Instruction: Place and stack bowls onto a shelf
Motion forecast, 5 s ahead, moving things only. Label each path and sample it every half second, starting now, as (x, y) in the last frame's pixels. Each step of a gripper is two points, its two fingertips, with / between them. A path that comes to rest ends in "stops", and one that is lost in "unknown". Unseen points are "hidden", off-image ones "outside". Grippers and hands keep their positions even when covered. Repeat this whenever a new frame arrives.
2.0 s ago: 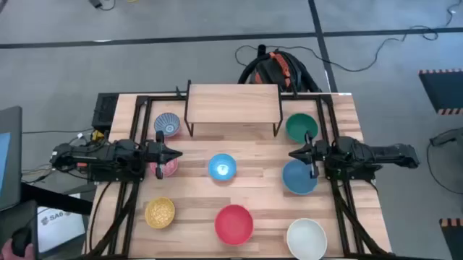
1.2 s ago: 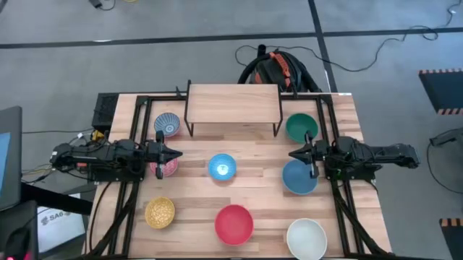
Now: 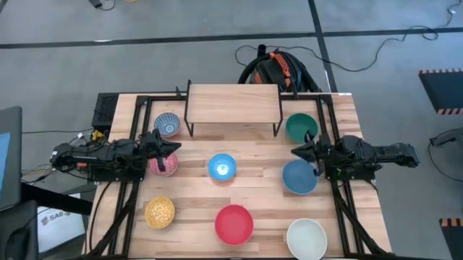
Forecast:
green bowl: (302, 128) (302, 128) (302, 128) (302, 128) (302, 128) (302, 128) (303, 128) (302, 128) (306, 127) (303, 107) (299, 88)
robot's left gripper: (181, 145)/(181, 145) (180, 142)/(180, 142) (179, 128)/(181, 133) (192, 121)/(195, 126) (196, 122)/(199, 127) (195, 124)/(199, 129) (194, 125)/(198, 129) (194, 128)/(197, 133) stops
robot's right gripper: (292, 149)/(291, 148) (296, 128)/(295, 128) (298, 116)/(299, 115) (313, 121)/(321, 120) (315, 122)/(323, 122) (315, 133)/(323, 133) (314, 133)/(319, 133) (314, 132)/(315, 132) (320, 127)/(321, 128) (322, 97)/(323, 97) (314, 88)/(314, 88)

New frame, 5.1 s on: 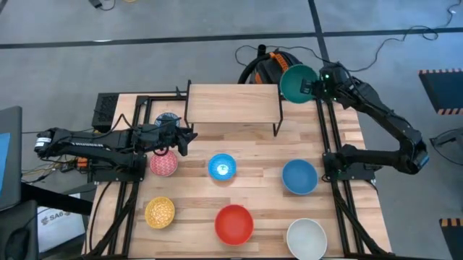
green bowl: (299, 84) (273, 89) (262, 94) (257, 97) stops
robot's left gripper: (194, 129)/(198, 134) (194, 130)/(198, 134) (194, 130)/(198, 134) (195, 132)/(198, 137) (200, 138)/(203, 142) (208, 150)/(210, 156) (208, 156)/(210, 162) (209, 152)/(211, 158) (221, 156)/(224, 161) (244, 167)/(247, 173) (243, 169)/(247, 175)
robot's right gripper: (309, 86)/(309, 86) (281, 89)/(282, 89) (272, 90)/(273, 90) (269, 97)/(272, 96) (270, 92)/(278, 89) (282, 125)/(290, 122) (288, 155)/(295, 151) (294, 174)/(300, 171) (304, 176)/(311, 172) (310, 167)/(317, 162) (310, 164)/(313, 162)

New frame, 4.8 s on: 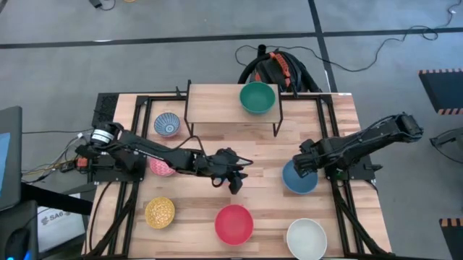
large plain blue bowl: (300, 176) (290, 177) (279, 176) (266, 172) (256, 168) (255, 163) (255, 153) (255, 124) (255, 94) (258, 89) (255, 97)
robot's left gripper: (244, 169)/(248, 175) (242, 169)/(246, 175) (243, 166)/(247, 171) (247, 158)/(251, 163) (244, 155)/(246, 157) (246, 149)/(246, 149) (245, 146)/(245, 146) (249, 137)/(249, 137) (237, 83)/(237, 83) (244, 79)/(244, 79) (245, 80)/(247, 82)
robot's right gripper: (310, 164)/(314, 161) (302, 169)/(305, 167) (288, 165)/(288, 165) (275, 160)/(276, 160) (269, 157)/(270, 156) (272, 151)/(275, 147) (286, 157)/(293, 149) (289, 174)/(293, 166) (287, 166)/(292, 159) (283, 152)/(290, 147) (282, 145)/(289, 141)

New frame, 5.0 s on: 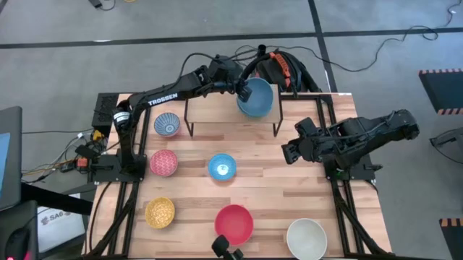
robot's left gripper: (245, 80)/(247, 82) (235, 73)/(240, 77) (230, 78)/(235, 82) (212, 74)/(217, 78) (209, 82)/(214, 86) (211, 98)/(216, 103) (205, 109)/(210, 114) (205, 117)/(211, 121) (204, 130)/(210, 135) (210, 144)/(216, 149) (238, 178)/(243, 183)
robot's right gripper: (282, 145)/(289, 141) (270, 102)/(278, 98) (247, 74)/(254, 71) (239, 82)/(246, 78) (246, 97)/(252, 90) (250, 130)/(255, 123) (244, 127)/(249, 119) (247, 126)/(252, 119) (262, 150)/(266, 143) (287, 179)/(291, 172) (309, 214)/(312, 206)

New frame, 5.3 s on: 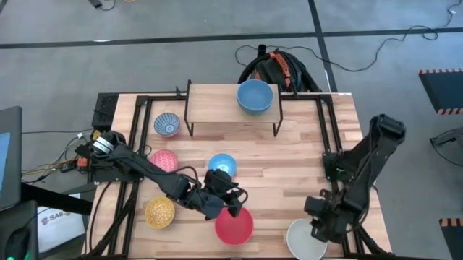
white bowl: (307, 239) (307, 239) (292, 217) (278, 195) (263, 173) (260, 134) (259, 108) (257, 91) stops
robot's left gripper: (240, 184)/(245, 190) (239, 188)/(243, 194) (237, 183)/(241, 188) (223, 155)/(229, 161) (213, 126)/(218, 133) (212, 139)/(216, 144) (210, 136)/(214, 141) (210, 138)/(214, 144) (210, 138)/(213, 144) (204, 124)/(207, 129) (197, 119)/(200, 125)
robot's right gripper: (311, 224)/(313, 215) (307, 226)/(308, 221) (301, 209)/(301, 208) (283, 178)/(284, 177) (267, 155)/(267, 155) (266, 120)/(267, 120) (268, 84)/(268, 84) (267, 85)/(268, 84) (266, 86)/(270, 84) (252, 64)/(257, 61) (247, 71)/(252, 68)

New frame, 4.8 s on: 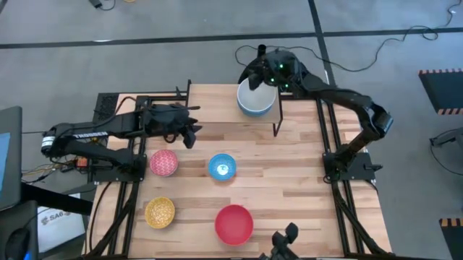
red bowl: (234, 225) (234, 225) (234, 225) (234, 225) (234, 225) (234, 225) (235, 222) (239, 214) (243, 200) (243, 190) (243, 188)
robot's left gripper: (199, 120)/(202, 126) (196, 118)/(199, 123) (194, 120)/(198, 125) (199, 128)/(203, 133) (216, 173)/(220, 179) (221, 195)/(225, 201) (215, 194)/(219, 200) (222, 190)/(225, 195) (223, 191)/(227, 195) (228, 184)/(230, 185) (230, 182)/(230, 182)
robot's right gripper: (246, 70)/(251, 67) (247, 71)/(252, 68) (252, 78)/(257, 74) (244, 125)/(247, 119) (243, 183)/(244, 175) (240, 211)/(241, 199) (240, 208)/(242, 200) (242, 199)/(242, 198) (249, 183)/(249, 183) (249, 174)/(250, 173) (249, 172)/(249, 170)

